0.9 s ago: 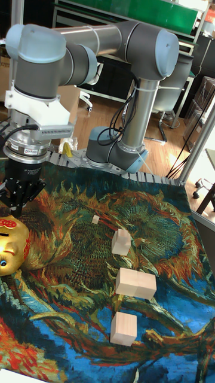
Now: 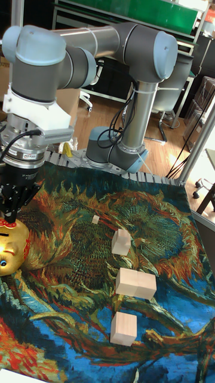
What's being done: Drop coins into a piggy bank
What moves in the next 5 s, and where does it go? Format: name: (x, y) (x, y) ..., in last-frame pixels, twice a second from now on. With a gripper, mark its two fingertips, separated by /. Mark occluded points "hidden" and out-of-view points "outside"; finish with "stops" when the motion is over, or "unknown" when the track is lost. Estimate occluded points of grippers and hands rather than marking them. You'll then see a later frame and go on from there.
coin: (10, 223) (8, 227) (6, 231) (7, 234) (8, 237) (8, 236) (9, 236) (9, 236) hidden hidden hidden
robot gripper: (9, 222)/(12, 222) (6, 227)/(9, 226) (5, 231)/(8, 230) (6, 234)/(9, 233) (7, 237)/(9, 236) (7, 237)/(10, 236) (8, 236)/(10, 235) (8, 236)/(10, 235) (7, 237)/(11, 234) (6, 239)/(12, 234) (5, 240)/(13, 234)

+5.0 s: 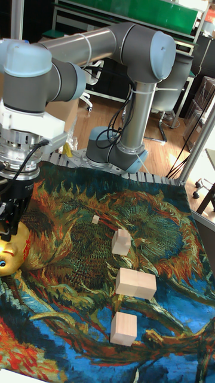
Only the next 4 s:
robot gripper: (5, 240)/(13, 234) (5, 236)/(11, 232) (6, 232)/(10, 231) (11, 230)/(14, 231) (24, 231)/(27, 231) (37, 231)/(39, 231) (51, 238)/(54, 238) (66, 244)/(69, 245) (77, 251)/(80, 252)

